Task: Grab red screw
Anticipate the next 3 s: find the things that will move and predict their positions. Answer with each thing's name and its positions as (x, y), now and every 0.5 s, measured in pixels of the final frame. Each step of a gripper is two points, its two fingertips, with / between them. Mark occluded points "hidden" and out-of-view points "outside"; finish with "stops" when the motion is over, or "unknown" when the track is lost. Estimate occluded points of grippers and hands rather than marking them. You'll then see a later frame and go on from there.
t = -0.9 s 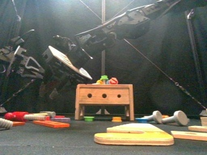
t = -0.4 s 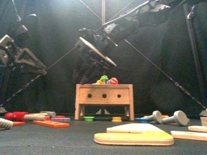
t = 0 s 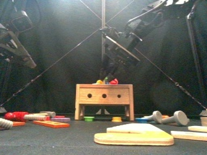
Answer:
red screw: (3, 123) (3, 123) (3, 121) (6, 120) (12, 120) (19, 120) (25, 120)
left gripper: (33, 68)/(36, 66) (14, 88)/(19, 86) (5, 108)/(12, 106) (0, 121)/(7, 118) (1, 123)/(13, 117) (5, 124)/(31, 118) (8, 125)/(49, 118)
right gripper: (101, 80)/(109, 82) (125, 87)/(131, 89) (129, 89)/(135, 90) (132, 91)/(138, 92) (133, 92)/(140, 93) (135, 93)/(141, 95) (136, 95)/(143, 96)

